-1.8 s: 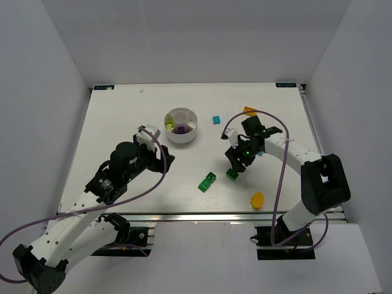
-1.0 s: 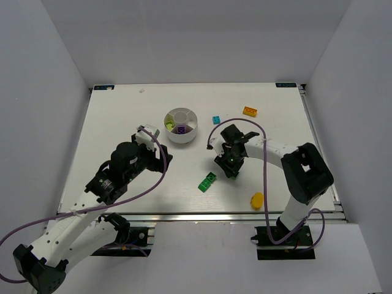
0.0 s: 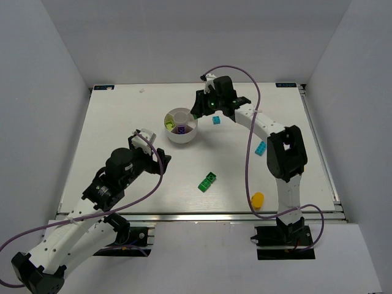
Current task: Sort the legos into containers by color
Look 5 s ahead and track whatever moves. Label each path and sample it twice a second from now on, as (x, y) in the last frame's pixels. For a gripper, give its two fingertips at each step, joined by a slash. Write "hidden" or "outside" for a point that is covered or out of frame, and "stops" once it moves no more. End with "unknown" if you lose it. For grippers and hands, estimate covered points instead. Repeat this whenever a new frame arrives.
green square lego brick: (196, 115) (194, 116) (192, 118) (192, 124) (192, 124) (192, 124) (192, 124) (192, 124) (192, 124) hidden hidden
robot's left gripper: (153, 148)/(170, 156) (154, 148)/(171, 157) (160, 150)/(176, 160) (179, 159)/(179, 160) (201, 172)/(213, 181) (200, 179)/(212, 189) (203, 179)/(211, 185) (203, 173)/(209, 178) (208, 123)/(214, 128) (198, 106)/(204, 111) (194, 109)/(200, 113)
robot's right gripper: (192, 112)/(197, 110) (186, 110)/(191, 109) (185, 110)/(192, 110) (199, 110)/(199, 110) (230, 129)/(237, 123) (241, 130)/(245, 124) (245, 129)/(249, 125) (245, 130)/(250, 125) (245, 129)/(249, 125) stops

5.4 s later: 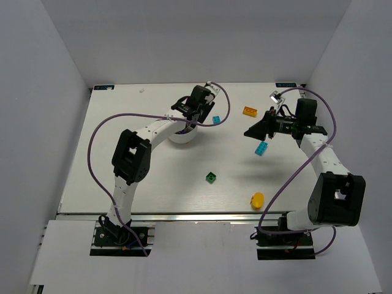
dark green square lego brick: (211, 178) (211, 178) (211, 178) hidden hidden hidden (194, 110) (193, 114) (192, 117) (192, 120) hidden
robot's left gripper: (191, 109)/(200, 115) (199, 103)/(199, 103) (154, 136)/(169, 141) (147, 149)/(162, 152) (147, 149)/(162, 152) (145, 148)/(160, 151) (143, 148)/(159, 150) (143, 148)/(159, 150) (143, 148)/(159, 150) (145, 148)/(159, 150) (188, 142)/(199, 146)
robot's right gripper: (244, 133)/(249, 129) (231, 143)/(232, 140) (209, 179)/(217, 166) (209, 183)/(216, 173) (211, 175)/(215, 169) (196, 114)/(201, 109) (193, 114)/(197, 111) (193, 117)/(198, 114) (193, 119)/(198, 116) (192, 121)/(199, 115) (227, 110)/(231, 109)

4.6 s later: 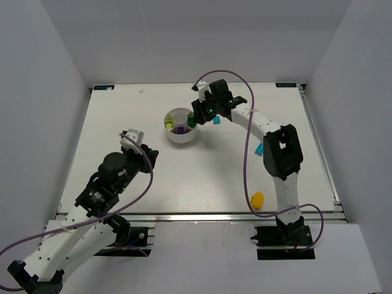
robot's left gripper: (152, 149)/(158, 151) (199, 133)/(212, 138) (220, 118)/(231, 118) (212, 114)/(225, 114) (210, 120)/(224, 119) (214, 118)/(221, 117) (212, 119)/(219, 120) (198, 97)/(206, 98) (178, 107)/(185, 108) (174, 111)/(181, 111) (179, 109)/(180, 109)
robot's right gripper: (195, 121)/(201, 116) (233, 112)/(245, 109) (269, 116)/(269, 116) (269, 119)/(270, 119) (270, 119)/(271, 119) (273, 118)/(273, 118) (273, 119)/(273, 119) (268, 122)/(268, 122) (260, 127)/(260, 127) (257, 130)/(258, 130) (257, 130)/(259, 129)

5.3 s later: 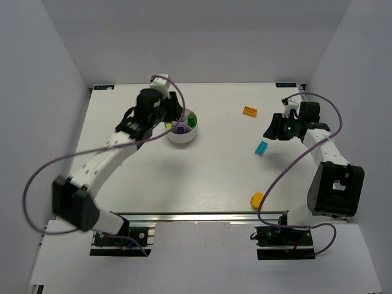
long cyan lego brick: (262, 148) (262, 148) (261, 149) (229, 130) (186, 108) (180, 112) (181, 119) stops
robot's left gripper: (172, 108)/(182, 109) (146, 144)/(162, 147) (138, 141)/(155, 143) (134, 141)/(152, 143) (128, 141)/(146, 142) (127, 141)/(146, 142) (149, 143)/(153, 144) (206, 159)/(216, 164) (245, 184)/(260, 191) (249, 189)/(266, 197) (250, 194)/(260, 199)
robot's right gripper: (263, 135)/(270, 135) (256, 138)/(272, 143) (260, 146)/(268, 148) (238, 123)/(244, 124) (179, 105)/(183, 101) (174, 106)/(179, 103) (174, 106)/(178, 102) (234, 111)/(247, 105) (285, 126)/(287, 127) (292, 127)/(296, 128) (290, 128)/(294, 129)

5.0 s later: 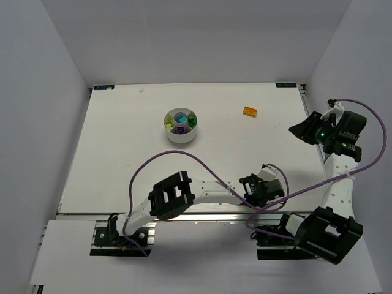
robot's left gripper: (250, 193)/(260, 198) (218, 143)/(228, 147) (179, 100)/(189, 104) (177, 96)/(185, 101) (176, 100)/(183, 104) (177, 105)/(184, 109) (175, 104)/(185, 110) (174, 104)/(184, 109) (174, 99)/(186, 105) stops
robot's right gripper: (290, 128)/(294, 130) (284, 132)/(289, 133) (275, 135)/(279, 136) (271, 136)/(275, 137) stops

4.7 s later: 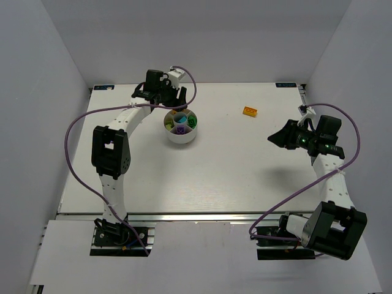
green lego brick: (192, 122) (192, 122) (192, 122) (192, 122) (192, 122) (192, 123) (192, 126) (192, 127) stops
dark green square lego brick: (192, 121) (192, 121) (192, 121) (192, 121) (192, 121) (192, 122) (192, 125) (192, 126) stops
yellow rounded lego piece: (179, 111) (179, 111) (179, 111) (179, 111) (179, 111) (181, 109) (182, 108) (183, 108) (184, 109) (187, 110) (188, 111)
robot's left gripper: (176, 100)/(187, 106) (176, 101)/(186, 107) (175, 102)/(184, 107) (176, 102)/(185, 107) (176, 104)/(184, 108) (179, 104)/(185, 109) (181, 105)/(187, 110) (181, 105)/(188, 112) (181, 105)/(189, 112) stops

